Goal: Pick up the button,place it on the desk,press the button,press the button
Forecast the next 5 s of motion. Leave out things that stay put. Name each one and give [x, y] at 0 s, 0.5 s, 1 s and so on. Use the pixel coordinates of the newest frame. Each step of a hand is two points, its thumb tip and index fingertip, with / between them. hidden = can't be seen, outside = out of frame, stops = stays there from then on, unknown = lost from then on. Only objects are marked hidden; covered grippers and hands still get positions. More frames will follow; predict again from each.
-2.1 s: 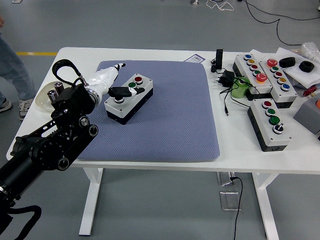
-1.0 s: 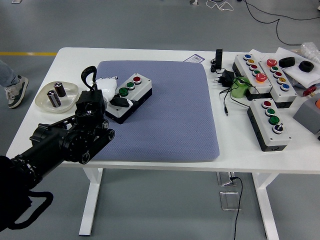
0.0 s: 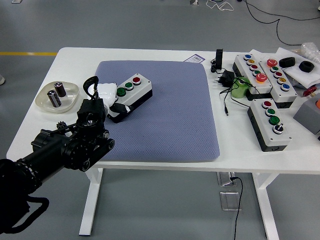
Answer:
grey push-button control box: [127, 97] [153, 95] [189, 90] [187, 107] [172, 112] [166, 115] stops
white and black robot hand: [134, 108]/[116, 85] [156, 107]/[144, 80] [186, 105]/[185, 71] [181, 120]/[186, 88] [168, 125]/[170, 95] [162, 127]/[164, 99] [160, 129]/[164, 100] [163, 123]/[166, 89] [173, 98]/[170, 60] [173, 104]/[174, 81] [168, 114]/[176, 99]

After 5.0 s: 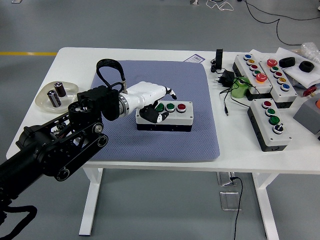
white and black robot hand: [168, 114]/[176, 98] [163, 121]/[172, 105] [168, 119]/[179, 104] [175, 114]/[186, 100] [172, 118]/[182, 104] [172, 122]/[183, 107] [160, 99]/[165, 84] [124, 37]/[114, 24] [64, 33]/[63, 30] [61, 46]/[67, 49] [51, 45]/[58, 49]

